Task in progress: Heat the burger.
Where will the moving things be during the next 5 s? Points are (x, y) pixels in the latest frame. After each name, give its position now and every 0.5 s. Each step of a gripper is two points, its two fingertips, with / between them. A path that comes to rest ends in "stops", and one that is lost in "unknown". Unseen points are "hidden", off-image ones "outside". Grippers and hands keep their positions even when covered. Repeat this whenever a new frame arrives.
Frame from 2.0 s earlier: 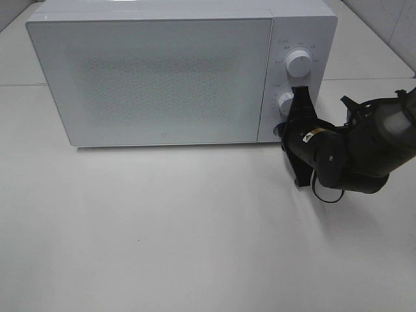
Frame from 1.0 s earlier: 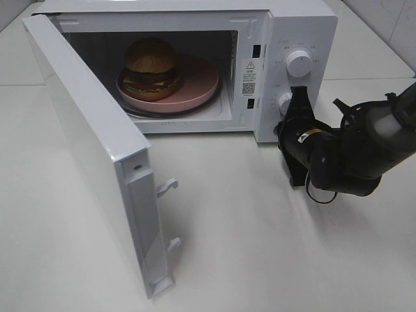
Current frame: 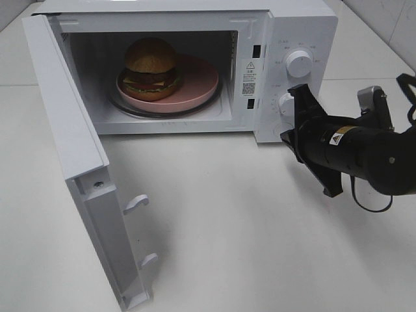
right gripper: (283, 138)/(283, 134) (290, 150)/(291, 145) (291, 173)/(295, 166) (306, 150)/(312, 143) (290, 150)/(300, 127) (290, 144)/(298, 117) (252, 152)/(257, 107) (226, 144)/(228, 101) (205, 133)/(204, 94) (189, 130)/(189, 92) (178, 126)/(179, 93)

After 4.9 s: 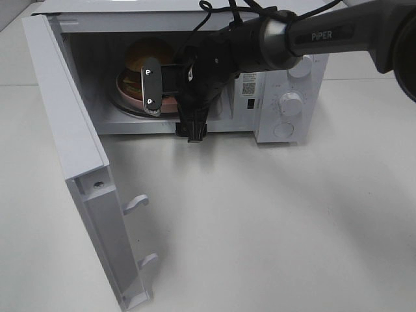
pink plate: (168, 84) (168, 84) (174, 84) (178, 88) (178, 94) (175, 99) (177, 103) (189, 117) (211, 127) (245, 139) (297, 145)
burger: (151, 70) (151, 70) (159, 69) (165, 71) (162, 77) (158, 80) (158, 87) (171, 102) (195, 109) (229, 117) (286, 119)
right gripper: (178, 128)/(179, 92) (177, 118)/(177, 98) (176, 111)/(176, 103) (180, 115)/(180, 107) (188, 120)/(188, 113) (195, 122)/(197, 114) (206, 129)/(208, 121) (228, 144)/(230, 136) (254, 154)/(256, 147) (295, 168)/(297, 160) (348, 175)/(350, 166)

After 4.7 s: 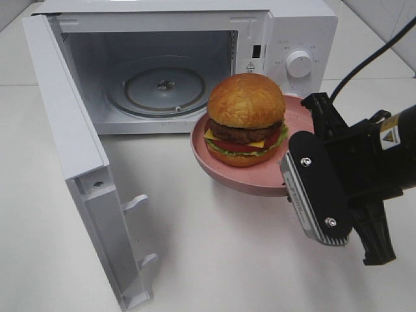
pink plate: (261, 145) (322, 145) (375, 147) (398, 157) hidden hidden hidden hidden (415, 234) (415, 232) (415, 227)
burger: (246, 120) (313, 117) (373, 119) (398, 133) hidden hidden hidden hidden hidden hidden hidden
right gripper: (315, 174)/(317, 166) (370, 176)/(371, 167) (413, 180)/(414, 171) (411, 195)/(413, 185) outside outside outside (411, 231)/(414, 222) (402, 234)/(414, 221) (385, 241)/(411, 219) (371, 237)/(407, 211)

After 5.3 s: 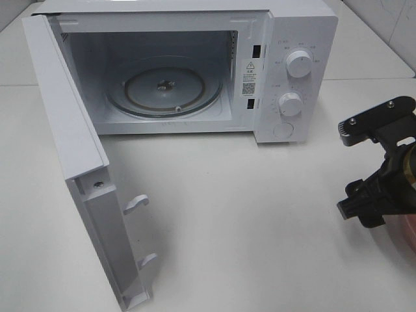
right gripper: (367, 224)/(404, 201) (375, 228)/(410, 201) (396, 254)/(414, 229) (403, 253)/(415, 231) outside outside outside outside outside outside outside

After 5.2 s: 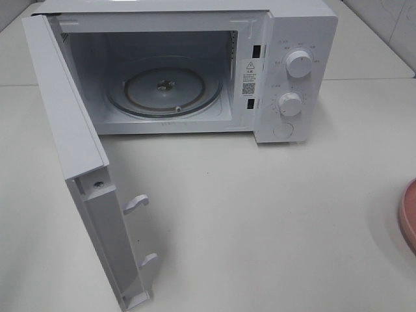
white microwave door: (79, 150) (79, 150) (79, 150) (79, 150) (79, 150) (82, 148) (96, 142) (125, 121) (153, 99) (157, 86) (157, 86)
left gripper: outside outside outside outside outside (22, 95)/(24, 102) (55, 96)/(58, 103) (85, 90)/(87, 97) (115, 83)/(117, 90) (135, 69)/(137, 76) (161, 64)/(163, 71)

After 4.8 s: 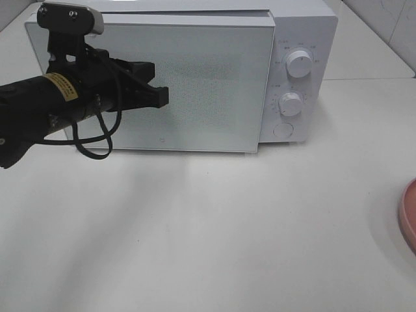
left gripper: (151, 66)/(153, 73) (176, 60)/(178, 68) (201, 65)/(202, 72) (219, 64)/(221, 69) (231, 67)/(234, 73) (255, 99)/(262, 104) (218, 132)/(226, 139) (173, 152)/(181, 158) (60, 140)/(67, 145) outside outside

